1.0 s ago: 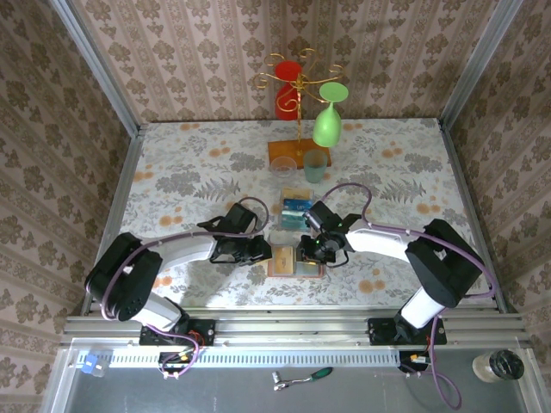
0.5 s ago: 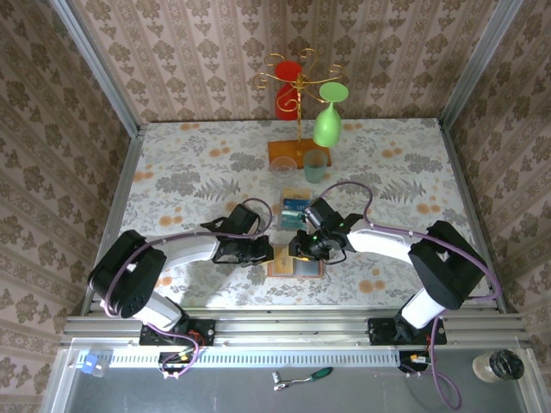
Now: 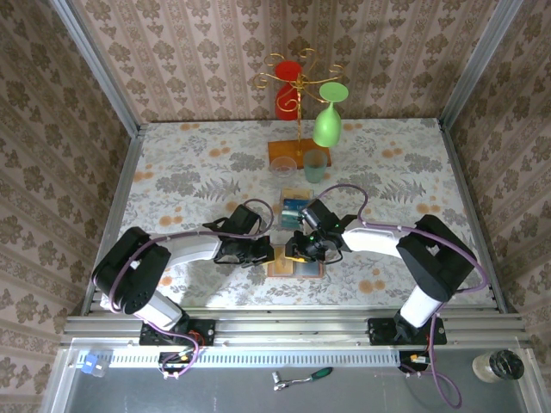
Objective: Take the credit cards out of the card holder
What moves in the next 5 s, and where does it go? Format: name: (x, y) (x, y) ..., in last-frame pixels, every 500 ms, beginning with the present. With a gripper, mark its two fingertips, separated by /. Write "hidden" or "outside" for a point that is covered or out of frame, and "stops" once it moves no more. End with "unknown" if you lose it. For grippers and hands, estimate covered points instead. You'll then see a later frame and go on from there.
orange credit card: (283, 260) (283, 260) (285, 260) (288, 261) (288, 261) (288, 262) (288, 262) (288, 261) (290, 260) (296, 259) (300, 252)
robot's right gripper: (287, 256)/(292, 257) (285, 257)/(289, 258) (288, 258)/(294, 260) (290, 257)/(296, 258) (293, 257)/(299, 258) (293, 259)/(299, 260) (291, 259)/(296, 260) (293, 259)/(295, 260) (297, 257)/(298, 257) (303, 257)/(304, 257) (304, 250)/(304, 250)

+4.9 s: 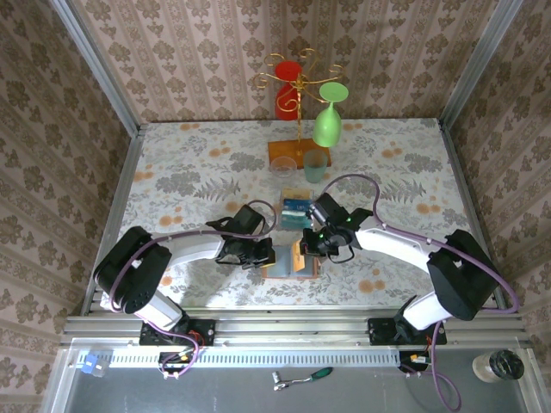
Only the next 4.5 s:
orange credit card: (299, 256) (306, 239) (305, 214) (298, 188) stops
robot's left gripper: (273, 262)/(274, 262) (269, 256)/(271, 255) (258, 255)/(261, 254) (248, 253)/(252, 252) (244, 255)/(248, 253) (234, 255)/(242, 252) (199, 235)/(227, 229) (166, 220)/(198, 216) (158, 215)/(188, 212) (161, 200)/(191, 198)
robot's right gripper: (303, 252)/(303, 252) (309, 236)/(309, 236) (308, 211)/(308, 211) (299, 179)/(299, 179) (299, 186)/(299, 184) (303, 189)/(306, 183) (330, 213)/(348, 195) (362, 217)/(392, 209) (372, 196)/(403, 197) (373, 188)/(403, 190)

